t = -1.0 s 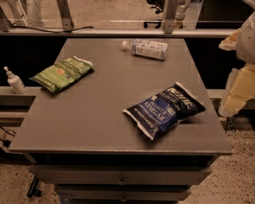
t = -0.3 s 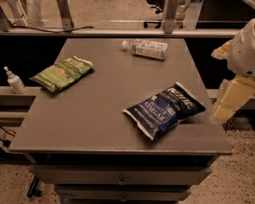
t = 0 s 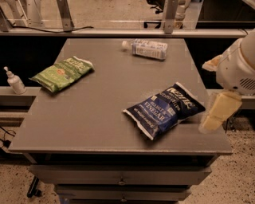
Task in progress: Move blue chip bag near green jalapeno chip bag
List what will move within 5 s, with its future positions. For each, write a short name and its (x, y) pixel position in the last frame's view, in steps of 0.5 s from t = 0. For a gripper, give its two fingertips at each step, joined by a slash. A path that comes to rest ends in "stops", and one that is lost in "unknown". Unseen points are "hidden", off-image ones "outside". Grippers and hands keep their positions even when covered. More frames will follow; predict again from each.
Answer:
blue chip bag: (164, 110) (164, 110) (164, 110) (161, 111) (158, 111) (156, 107) (151, 97) (146, 87) (131, 81) (111, 79) (96, 79)
robot gripper: (203, 130)/(204, 67) (192, 137)/(194, 79) (182, 136)/(185, 87) (177, 121)/(180, 99) (175, 111)/(178, 102) (173, 103)/(175, 97) (167, 94)/(169, 87) (161, 84)/(164, 78) (145, 76)/(148, 71) (124, 74)/(128, 69) (107, 73)/(110, 68)

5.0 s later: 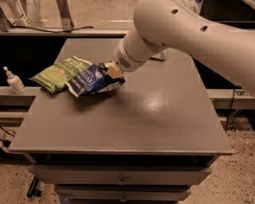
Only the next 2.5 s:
robot gripper: (107, 73)/(110, 68) (102, 73)/(105, 67) (101, 79)/(106, 70) (103, 86)/(111, 70) (113, 91)/(124, 63) (119, 94)/(133, 59)

